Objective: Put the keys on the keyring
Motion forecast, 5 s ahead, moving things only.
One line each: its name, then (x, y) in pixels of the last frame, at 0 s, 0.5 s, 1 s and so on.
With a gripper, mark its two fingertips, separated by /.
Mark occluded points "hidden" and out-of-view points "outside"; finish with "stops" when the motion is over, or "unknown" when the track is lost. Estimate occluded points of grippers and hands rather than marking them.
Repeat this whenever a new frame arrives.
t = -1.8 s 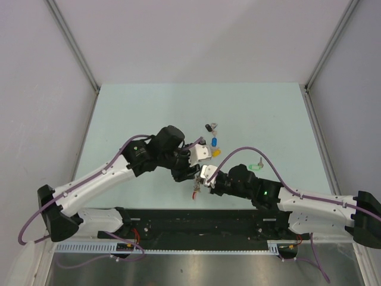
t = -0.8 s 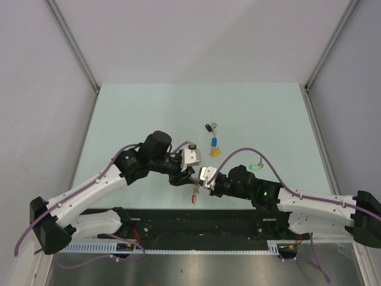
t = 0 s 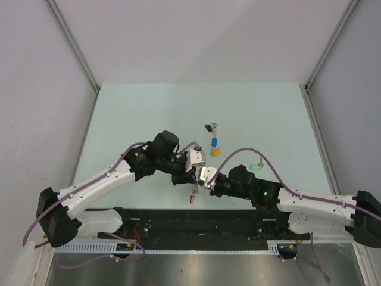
metal keyring holder with red handle: (195, 190) (192, 191) (192, 188) (191, 184) (191, 182) (189, 182) (186, 186) (187, 180) (190, 166) (189, 165) (186, 172)
key with red tag: hidden (198, 186) hidden hidden hidden hidden hidden hidden hidden hidden (182, 189)
robot's left gripper: (196, 179)/(196, 182) (196, 180)/(196, 180) (195, 176)/(195, 176) (192, 169)/(192, 169) (192, 167)/(192, 167) (192, 165)/(192, 165) (182, 146)/(189, 153) (150, 130)/(170, 137) (139, 132)/(159, 136) (131, 134)/(153, 137) (128, 134)/(150, 137)
robot's right gripper: (198, 182)/(198, 182) (198, 182)/(198, 182) (198, 179)/(198, 179) (195, 173)/(195, 173) (191, 176)/(191, 176) (192, 173)/(192, 173) (191, 177)/(191, 177) (193, 171)/(193, 171) (195, 155)/(195, 155) (189, 168)/(189, 168) (184, 188)/(184, 188)

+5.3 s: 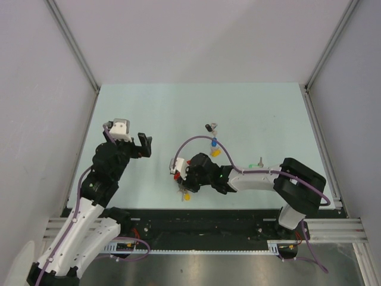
metal keyring holder with red handle: (183, 175) (185, 175) (186, 175) (186, 175) (185, 173) (182, 163) (175, 147) (173, 144) stops
yellow-capped key on keyring: (186, 195) (187, 195) (187, 195) (187, 195) (186, 195) (175, 181) (154, 150) (149, 144) stops
key with red tag: (183, 190) (185, 189) (185, 191) (185, 190) (183, 188) (174, 171) (158, 147) (150, 150) stops
robot's left gripper: (128, 135)/(150, 137) (131, 136)/(152, 138) (131, 136)/(153, 139) (132, 137)/(153, 140) (132, 137)/(153, 140) (131, 137)/(152, 139) (129, 136)/(151, 138) (121, 135)/(144, 136) (109, 136)/(132, 133) (96, 137)/(119, 133) (97, 138)/(120, 133)
robot's right gripper: (181, 186)/(182, 182) (187, 178)/(190, 173) (191, 187)/(194, 183) (188, 187)/(190, 185) (187, 187)/(188, 186) (175, 167)/(175, 167) (161, 145)/(164, 141) (192, 123)/(200, 118) (249, 109)/(270, 110) (268, 125)/(293, 127) (271, 139)/(296, 138)

